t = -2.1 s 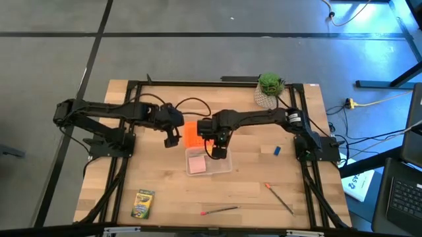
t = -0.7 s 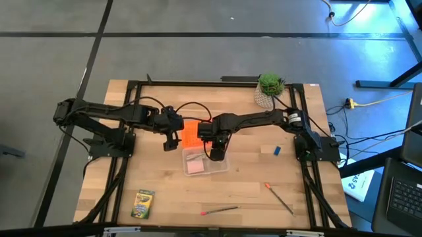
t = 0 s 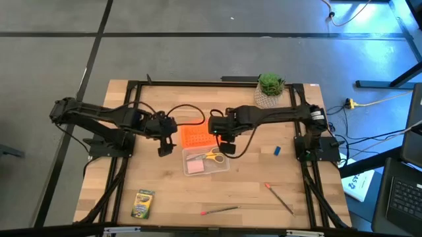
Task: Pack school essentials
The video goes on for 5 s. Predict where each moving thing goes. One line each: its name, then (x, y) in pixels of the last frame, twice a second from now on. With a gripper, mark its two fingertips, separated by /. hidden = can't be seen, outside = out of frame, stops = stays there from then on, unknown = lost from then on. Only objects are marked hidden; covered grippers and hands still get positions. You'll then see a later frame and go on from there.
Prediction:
robot's left gripper: (173, 128)/(176, 145) (159, 146)/(169, 158) (150, 166)/(160, 178) (141, 186)/(154, 197) (138, 195)/(152, 204) (134, 196)/(149, 204) (134, 197)/(149, 205) (135, 199)/(151, 207) stops
robot's right gripper: (224, 135)/(225, 131) (225, 148)/(225, 144) (222, 164)/(221, 159) (220, 168)/(218, 164) (216, 169)/(214, 164) stops

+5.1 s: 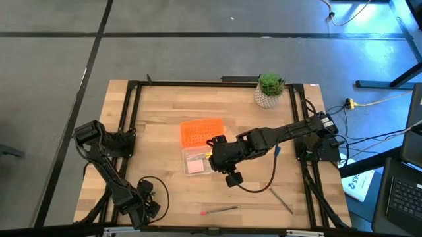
yellow and green crayon box: (142, 204) (143, 204) (147, 203) (159, 194) (177, 176) (190, 157) (199, 153) (199, 158) stops
robot's left gripper: (136, 199)/(151, 208) (138, 200)/(149, 207) (140, 199)/(150, 206) (154, 190)/(162, 200) (171, 172)/(173, 185) (189, 153)/(188, 166) (199, 149)/(199, 162) (199, 154)/(198, 166) stops
robot's right gripper: (216, 169)/(214, 164) (216, 169)/(214, 164) (216, 169)/(214, 164) (214, 166)/(213, 161) (212, 160)/(211, 155) (211, 148)/(211, 143) stops

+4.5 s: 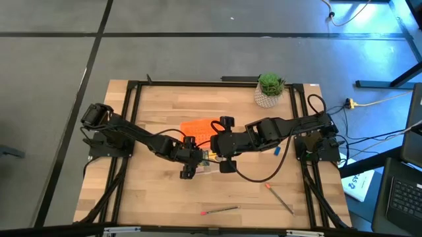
robot's left gripper: (198, 153)/(198, 166) (198, 153)/(198, 167) (198, 151)/(197, 168) (194, 153)/(193, 171) (184, 158)/(182, 178) (180, 160)/(179, 180) (180, 160)/(180, 179) (180, 162)/(180, 182) (181, 166)/(180, 186) stops
robot's right gripper: (212, 148)/(212, 143) (212, 148)/(212, 143) (212, 148)/(212, 143) (211, 148)/(211, 143) (209, 154)/(209, 149) (236, 173)/(237, 169) (252, 190)/(255, 185) (257, 195)/(261, 186) (264, 191)/(268, 184) (265, 190)/(269, 183) (267, 190)/(270, 183)

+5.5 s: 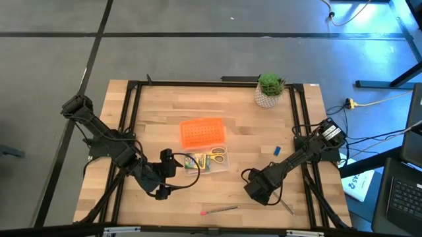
pencil with orange eraser cap: (280, 199) (280, 199) (280, 197) (266, 186) (252, 175) (238, 165) (226, 158) (213, 152) (208, 149) stops
robot's right gripper: (267, 190)/(270, 184) (267, 189)/(269, 185) (266, 187)/(267, 185) (266, 188)/(267, 186) (248, 179)/(249, 176) (224, 156)/(224, 153) (204, 146)/(204, 143) stops

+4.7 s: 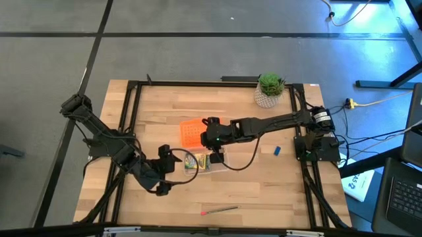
robot's left gripper: (182, 162)/(182, 182) (182, 162)/(182, 182) (182, 162)/(182, 182) (183, 169)/(182, 190) (194, 183)/(193, 202) (198, 193)/(197, 212) (200, 194)/(199, 214) (203, 199)/(203, 218) stops
robot's right gripper: (203, 143)/(202, 141) (203, 145)/(203, 140) (207, 158)/(205, 153) (214, 187)/(212, 182) (219, 193)/(217, 187) stops

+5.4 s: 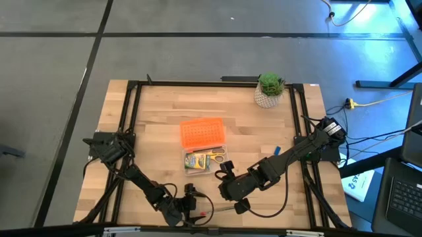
robot's left gripper: (206, 197)/(206, 216) (205, 199)/(205, 218) (205, 197)/(205, 216) (205, 199)/(203, 218) (205, 199)/(203, 218) (205, 199)/(203, 218) (205, 199)/(203, 218) (205, 200)/(203, 217) (204, 202)/(203, 215) (205, 204)/(204, 215) (207, 206)/(206, 216)

